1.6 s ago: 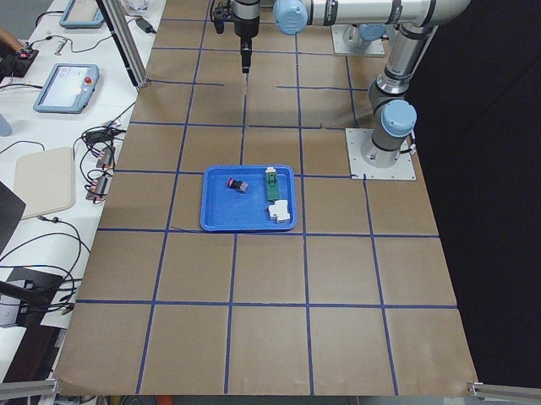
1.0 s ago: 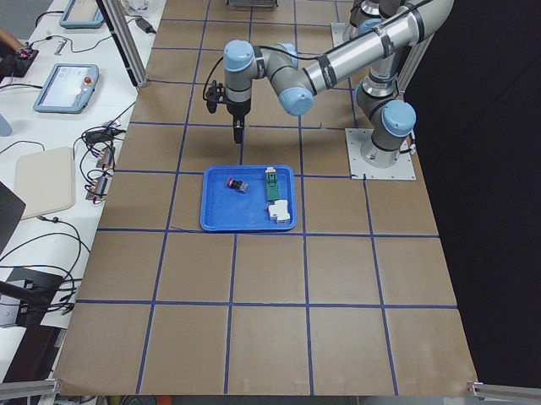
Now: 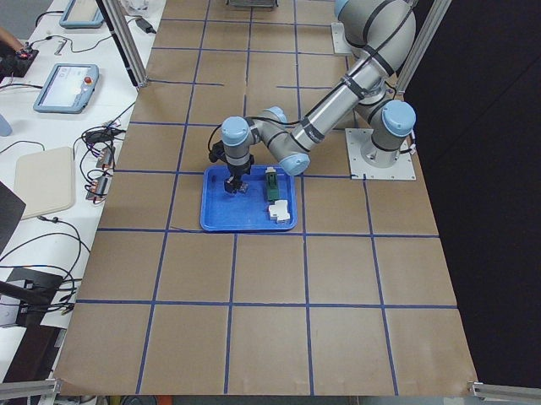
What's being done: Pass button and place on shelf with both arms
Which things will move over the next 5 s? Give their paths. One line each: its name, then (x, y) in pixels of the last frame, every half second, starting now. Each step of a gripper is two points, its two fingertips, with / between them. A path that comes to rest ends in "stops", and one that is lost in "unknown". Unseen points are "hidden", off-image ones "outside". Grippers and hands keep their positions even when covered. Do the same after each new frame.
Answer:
red and black push button: (238, 185) (235, 183) (232, 181) (223, 132) (223, 81) (235, 39) hidden hidden hidden hidden hidden
robot's left gripper: (235, 191)/(248, 174) (240, 194)/(250, 179) (237, 188)/(243, 181) (220, 144)/(229, 139) (223, 85)/(233, 83) (234, 45)/(244, 45) (244, 14)/(253, 15) (247, 3)/(257, 4) outside outside outside

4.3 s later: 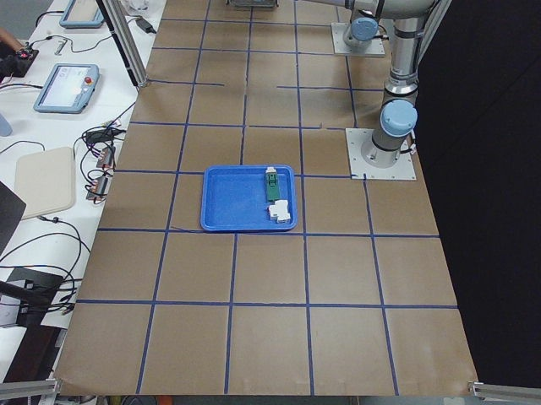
robot's left gripper: outside outside outside outside outside outside outside (224, 21)/(247, 14) (225, 43)/(245, 32) (235, 58)/(249, 42) (244, 67)/(255, 51)

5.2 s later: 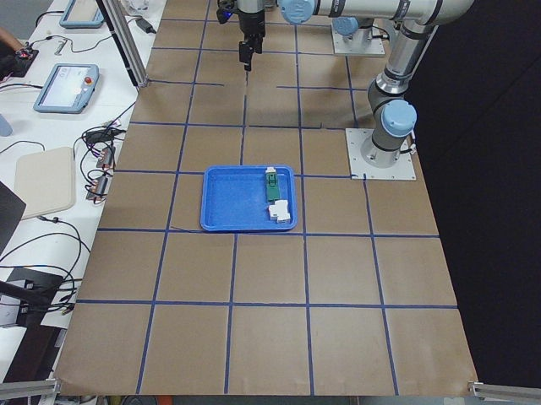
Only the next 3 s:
robot's left gripper: (249, 71)/(258, 55) (253, 72)/(256, 55) (253, 67)/(253, 49) (249, 65)/(250, 47) stops

